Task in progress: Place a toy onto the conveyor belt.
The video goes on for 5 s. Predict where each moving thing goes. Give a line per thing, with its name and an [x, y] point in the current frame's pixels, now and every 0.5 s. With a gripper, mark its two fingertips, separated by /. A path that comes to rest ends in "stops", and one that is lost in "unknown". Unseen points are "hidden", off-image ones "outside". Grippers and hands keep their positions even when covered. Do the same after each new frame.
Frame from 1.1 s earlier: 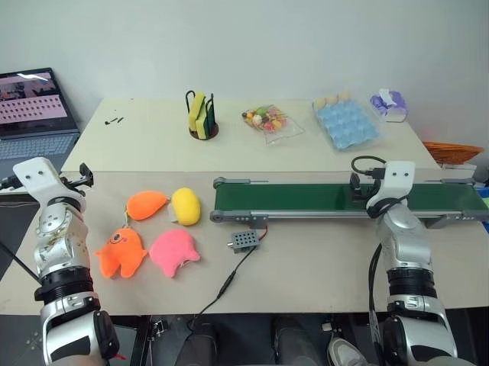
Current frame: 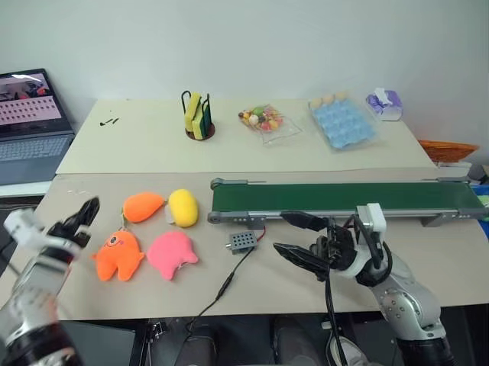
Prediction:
orange one-eyed plush toy: [118, 255] [126, 251] [133, 248] [131, 248] [128, 247] [130, 245] [132, 245] [133, 244] [133, 243] [134, 227] [155, 171]
left gripper: [93, 200]/[98, 197] [98, 227]/[104, 225] [115, 239]/[121, 237] [125, 239]/[136, 237] [114, 237]/[133, 236] [110, 232]/[136, 233] [116, 232]/[142, 234] [122, 232]/[141, 234] [127, 232]/[137, 233] [129, 216]/[136, 216] [150, 159]/[157, 159]
right gripper: [273, 244]/[280, 215] [274, 248]/[281, 220] [275, 252]/[282, 225] [275, 253]/[283, 226] [274, 248]/[284, 223] [276, 244]/[286, 220] [277, 241]/[287, 217] [276, 239]/[287, 215] [276, 237]/[287, 214] stops

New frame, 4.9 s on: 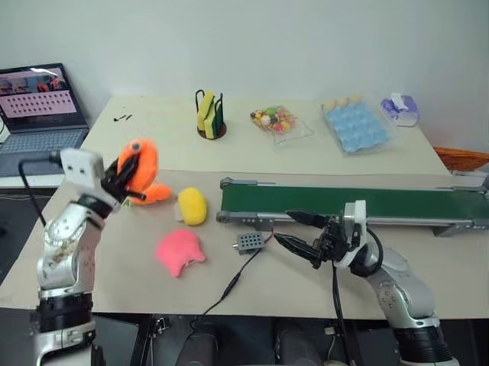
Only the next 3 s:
orange one-eyed plush toy: [137, 167] [226, 188] [242, 191] [277, 191] [320, 192] [361, 192] [395, 193]
left gripper: [131, 155]/[138, 154] [227, 176]/[233, 180] [239, 170]/[253, 186] [238, 146]/[258, 170] [201, 178]/[220, 200] [212, 170]/[231, 194] [214, 167]/[234, 191]

